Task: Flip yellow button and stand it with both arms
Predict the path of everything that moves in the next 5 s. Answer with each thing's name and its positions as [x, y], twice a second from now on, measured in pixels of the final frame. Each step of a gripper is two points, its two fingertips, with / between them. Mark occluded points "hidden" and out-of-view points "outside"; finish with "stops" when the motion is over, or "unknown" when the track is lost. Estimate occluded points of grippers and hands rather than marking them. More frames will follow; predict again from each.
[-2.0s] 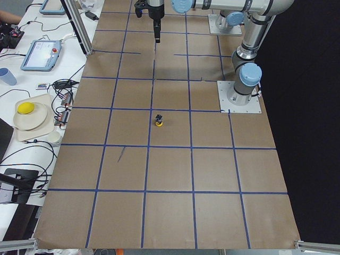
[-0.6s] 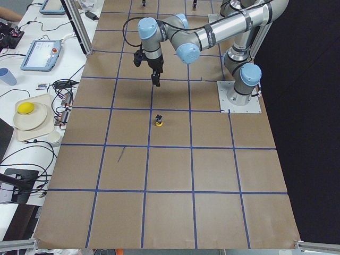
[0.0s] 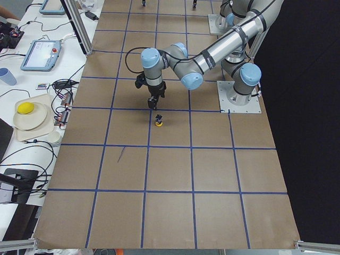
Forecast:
robot's left gripper: [156, 110]/[163, 98] [154, 119]/[162, 107] [153, 123]/[161, 113] [155, 121]/[160, 116] [157, 110]/[161, 104] [160, 76]/[162, 70] [160, 35]/[160, 28] [159, 9]/[160, 2] outside outside outside

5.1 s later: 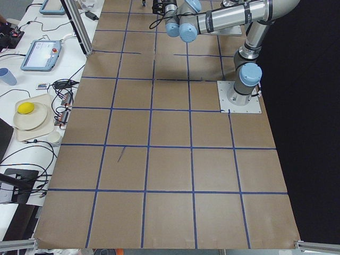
robot's left gripper: outside outside outside outside outside outside [168, 2]/outside [166, 19]/[165, 2] [163, 35]/[163, 19] [161, 44]/[159, 30] [156, 47]/[154, 36]
robot's right gripper: outside outside outside outside outside outside outside outside [170, 0]/outside outside outside

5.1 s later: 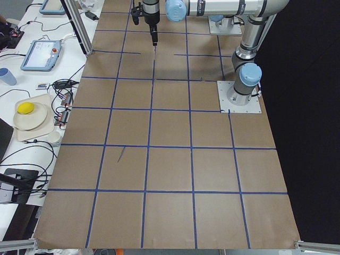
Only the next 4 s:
robot's left gripper: [155, 46]/[153, 35] [153, 45]/[151, 35] [154, 43]/[152, 32] [157, 42]/[158, 31] [158, 42]/[159, 30] [157, 41]/[159, 30] [157, 41]/[159, 30] stops

